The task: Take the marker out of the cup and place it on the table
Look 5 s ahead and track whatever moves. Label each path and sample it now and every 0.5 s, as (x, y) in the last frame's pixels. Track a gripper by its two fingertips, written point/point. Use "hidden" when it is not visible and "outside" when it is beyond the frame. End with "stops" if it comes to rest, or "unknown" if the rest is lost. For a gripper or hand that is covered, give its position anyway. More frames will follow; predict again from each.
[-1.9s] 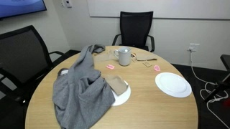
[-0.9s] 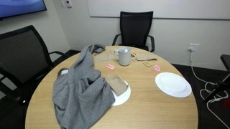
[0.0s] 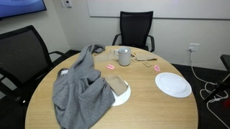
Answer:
gripper: outside outside outside outside (157, 7)/(140, 6) (156, 9)/(140, 8) (156, 12)/(139, 10) (152, 16)/(136, 15) (149, 21)/(134, 21) (145, 27)/(131, 28) (138, 33)/(128, 34)

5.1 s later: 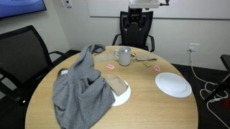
white marker with black cap: (124, 57) (124, 57) (124, 57) (124, 57) (125, 55) (126, 48) (127, 41) (131, 35) (142, 33) (145, 33) (141, 33)
gripper: (137, 34)/(127, 34) (131, 39)/(123, 39) (131, 44)/(123, 45) (132, 48)/(124, 49) (132, 50)/(126, 51) (129, 51)/(126, 51) (129, 41)/(126, 42) (137, 26)/(134, 27) (152, 23)/(149, 23) (153, 24)/(150, 25) (148, 25)/(145, 26)

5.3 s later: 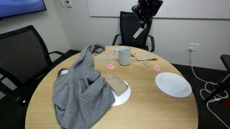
white marker with black cap: (139, 33) (139, 40) (140, 48) (139, 54) (137, 59) (137, 63) (137, 68) (137, 75) stops
gripper: (146, 26)/(142, 28) (149, 34)/(146, 35) (150, 42)/(147, 44) (146, 50)/(143, 51) (145, 55)/(142, 57) (143, 61)/(141, 62) (142, 65)/(139, 66) (144, 62)/(135, 66) (146, 57)/(132, 62) (154, 48)/(138, 53) (162, 32)/(145, 38)

